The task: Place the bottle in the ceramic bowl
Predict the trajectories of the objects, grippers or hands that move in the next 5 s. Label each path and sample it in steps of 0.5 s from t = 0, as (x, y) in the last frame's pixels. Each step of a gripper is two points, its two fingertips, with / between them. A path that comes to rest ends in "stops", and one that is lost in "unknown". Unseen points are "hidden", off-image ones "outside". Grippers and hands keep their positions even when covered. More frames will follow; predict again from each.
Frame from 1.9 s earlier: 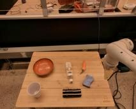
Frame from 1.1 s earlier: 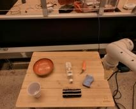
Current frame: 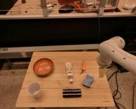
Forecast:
robot's right gripper: (100, 76)/(95, 61) (93, 75)/(87, 60) (87, 74)/(81, 60) (83, 73)/(74, 60) (79, 73)/(70, 61) (78, 74)/(69, 63) (77, 74)/(66, 64) (75, 74)/(65, 65) (74, 74)/(64, 65) (73, 74)/(62, 66) (72, 74)/(61, 67)

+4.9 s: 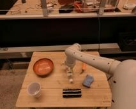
clear plastic bottle: (69, 72) (69, 71) (68, 71) (68, 70) (68, 70) (67, 70) (67, 69) (66, 68) (64, 66) (60, 64) (55, 64)
robot's right gripper: (73, 74)/(62, 67) (72, 74)/(61, 68) (71, 74)/(60, 68) (71, 75)/(59, 69) (70, 75)/(59, 69) (70, 75)/(59, 69) (69, 75)/(58, 69) (68, 74)/(59, 70) (63, 71)/(61, 70) (58, 69)/(57, 68) (53, 67)/(51, 67)

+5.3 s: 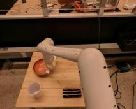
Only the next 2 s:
robot's right gripper: (50, 67)/(49, 67) (49, 67)/(47, 67) (50, 67)/(46, 67) (51, 68)/(44, 67) (53, 68)/(42, 66)

